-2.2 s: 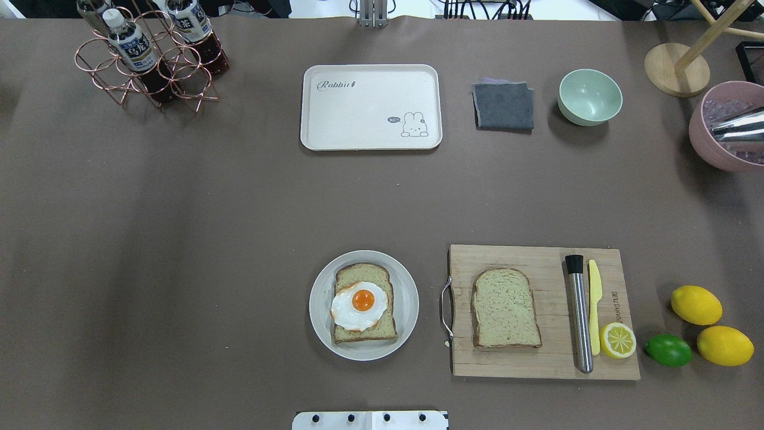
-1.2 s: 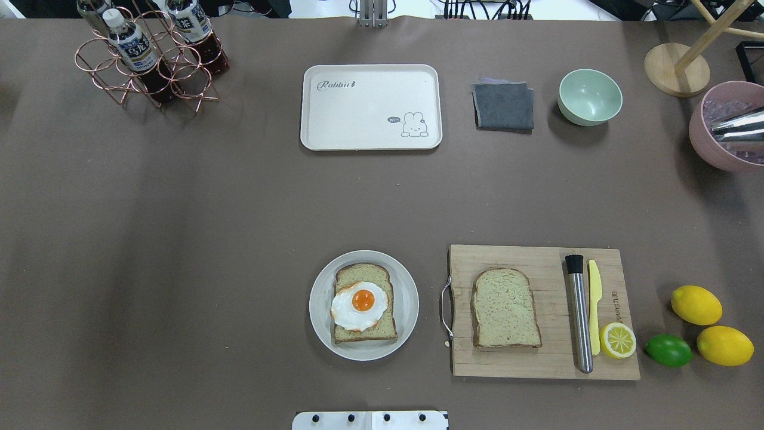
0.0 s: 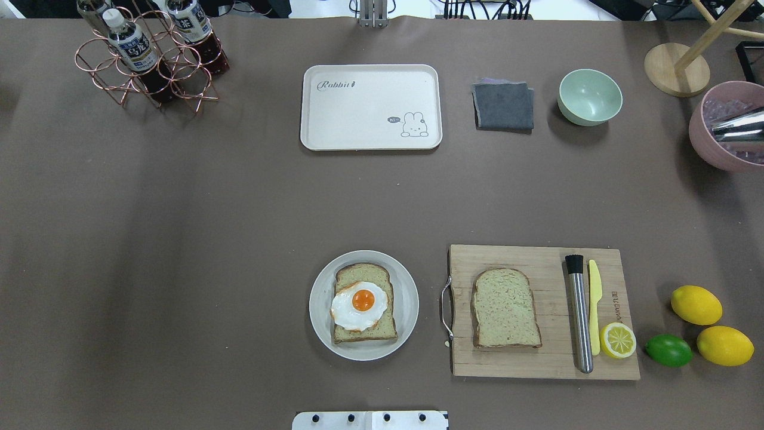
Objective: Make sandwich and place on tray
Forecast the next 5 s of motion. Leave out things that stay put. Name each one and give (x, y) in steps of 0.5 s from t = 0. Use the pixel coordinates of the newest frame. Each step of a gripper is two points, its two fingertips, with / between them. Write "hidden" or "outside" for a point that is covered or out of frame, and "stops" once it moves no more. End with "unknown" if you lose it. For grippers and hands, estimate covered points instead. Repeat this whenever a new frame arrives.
robot's left gripper: outside outside outside outside outside outside outside outside outside/(18, 104) (52, 121)/(92, 118) (114, 149)/(158, 146)
robot's right gripper: outside outside outside outside outside outside outside outside (676, 126)/(715, 124) (592, 147)/(631, 153) (535, 192)/(576, 202)

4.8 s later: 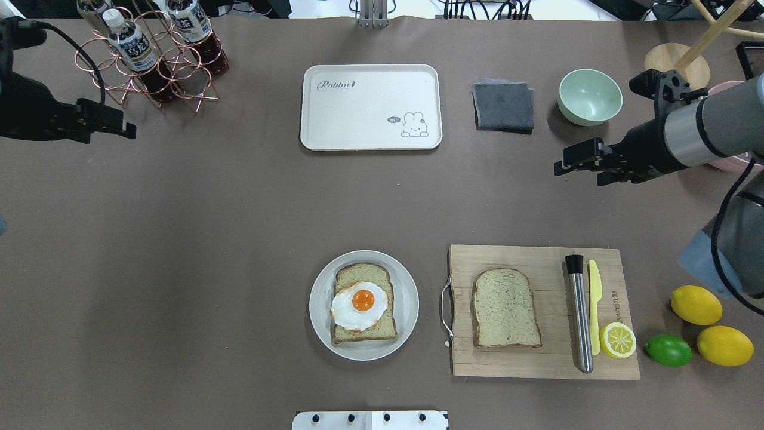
plain bread slice: (505, 308) (505, 308) (505, 308) (505, 308) (505, 308) (505, 308) (500, 307) (496, 295) (468, 282) (418, 282) (387, 288)
robot's left gripper: (92, 137)/(134, 133) (130, 160)/(174, 156) (142, 168)/(186, 165) (144, 170)/(188, 167) (144, 171)/(188, 168) (144, 171)/(188, 168) stops
robot's right gripper: (556, 171)/(596, 180) (513, 225)/(554, 233) (508, 270)/(550, 272) (506, 291)/(548, 291) (510, 303)/(545, 302) (511, 308)/(545, 307) (518, 304)/(528, 304) (522, 291)/(526, 291) (496, 278)/(498, 278) (440, 277)/(443, 277) (407, 287)/(409, 286)

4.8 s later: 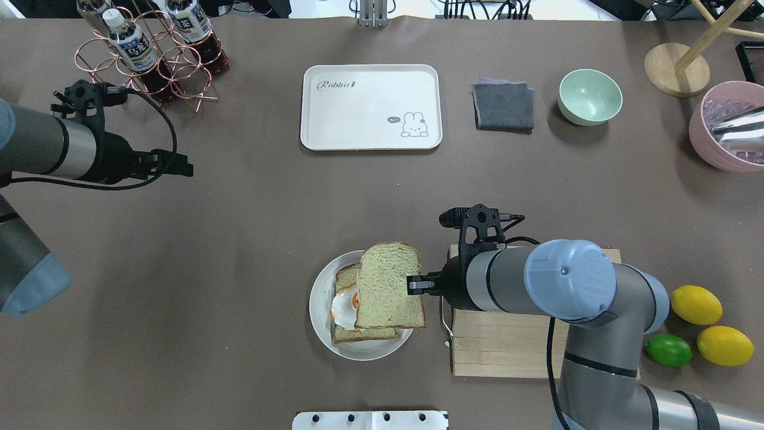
plain bread slice: (390, 287) (381, 291) (373, 296) stops
robot's left gripper: (150, 174)/(192, 171) (151, 176)/(192, 173) (157, 179)/(198, 177) (158, 179)/(199, 177) (162, 178)/(202, 175) (203, 193)/(243, 187) (262, 227)/(302, 220) (293, 276)/(329, 272) (306, 302)/(327, 300) (307, 305)/(325, 304) (314, 306)/(319, 306)
robot's right gripper: (416, 283)/(418, 283) (399, 287)/(401, 287) (393, 293)/(395, 293) (391, 295)/(394, 295) (378, 285)/(404, 286) (394, 248)/(439, 255) (452, 202)/(496, 215) (488, 189)/(531, 201) stops

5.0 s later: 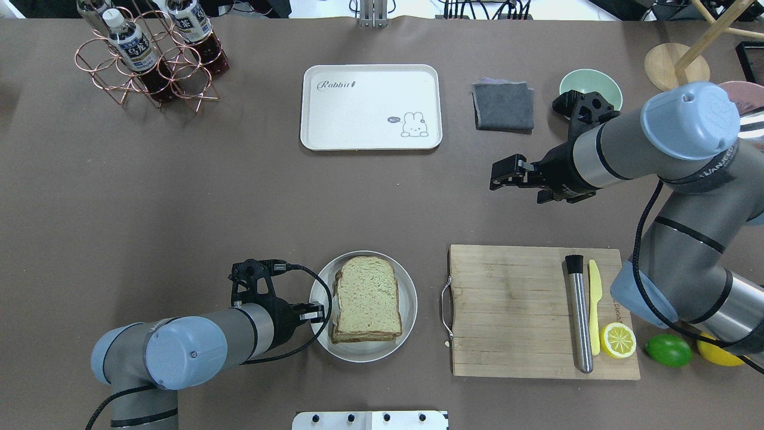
plain bread slice: (368, 297) (374, 296) (375, 277) (394, 229) (387, 178) (380, 127) (372, 76) (379, 88) (377, 89) stops
round white plate: (363, 306) (367, 304) (369, 285) (389, 242) (383, 191) (377, 140) (371, 88) (378, 100) (375, 101) stops
bread slice with brown crust: (363, 306) (368, 303) (369, 285) (389, 242) (383, 192) (377, 141) (371, 90) (378, 102) (375, 102) stops
fried egg: (358, 307) (362, 303) (363, 285) (384, 242) (379, 192) (373, 141) (368, 90) (375, 102) (372, 102) stops
robot's left gripper: (312, 306)/(321, 306) (318, 301)/(320, 301) (317, 284)/(319, 284) (338, 258)/(339, 257) (337, 203)/(338, 202) (330, 134)/(331, 133) (334, 116)/(335, 115) (342, 127)/(343, 126) (339, 127)/(340, 126) (334, 127)/(337, 123) (323, 121)/(338, 103)

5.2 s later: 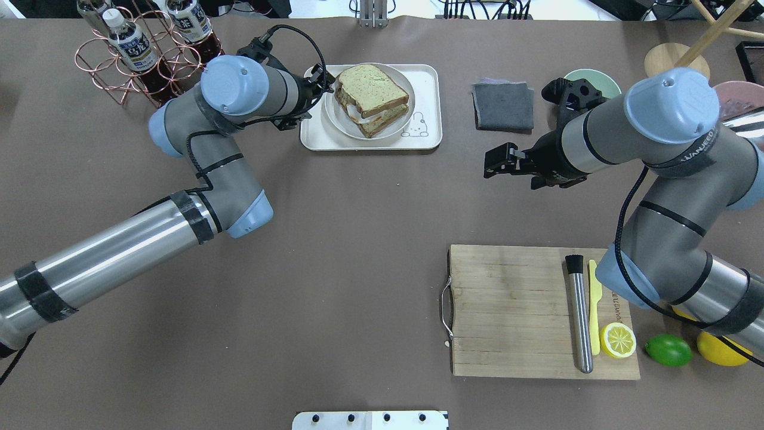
robot's left gripper: (308, 115)/(329, 91) (258, 125)/(292, 99) (160, 130)/(204, 113) (2, 108)/(54, 104) outside outside outside stops
robot's right gripper: (487, 174)/(530, 184) (499, 166)/(542, 177) (549, 151)/(596, 156) (647, 144)/(699, 140) outside outside outside outside outside stops

